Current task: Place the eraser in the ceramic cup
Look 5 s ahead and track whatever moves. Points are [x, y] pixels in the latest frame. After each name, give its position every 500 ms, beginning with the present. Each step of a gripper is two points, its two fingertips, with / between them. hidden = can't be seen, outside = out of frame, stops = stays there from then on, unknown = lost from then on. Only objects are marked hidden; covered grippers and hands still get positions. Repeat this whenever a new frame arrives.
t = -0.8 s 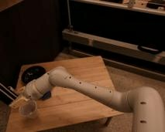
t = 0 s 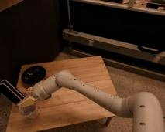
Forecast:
black eraser with white edges: [12, 92] [15, 92] [19, 93] [15, 95] [11, 95] [7, 95] [6, 95] [10, 95] [15, 95] [18, 94] [23, 95]
robot's right gripper: [21, 103]/[20, 104] [24, 104]/[24, 105] [26, 103]/[26, 105] [24, 106]/[24, 107] [20, 106]/[20, 107] [14, 106]/[14, 107] [14, 106]/[14, 108] [19, 105]/[18, 106] [21, 105]/[21, 106] [25, 104]/[25, 105] [29, 104]/[29, 105]

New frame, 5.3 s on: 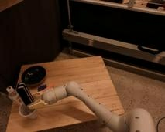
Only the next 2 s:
black eraser with white edges: [25, 95] [22, 97] [22, 97] [21, 97] [27, 105]
robot's right gripper: [30, 104]/[30, 106] [28, 107]/[28, 108] [27, 104]/[27, 112] [27, 98]/[27, 118] [27, 98]/[26, 118]

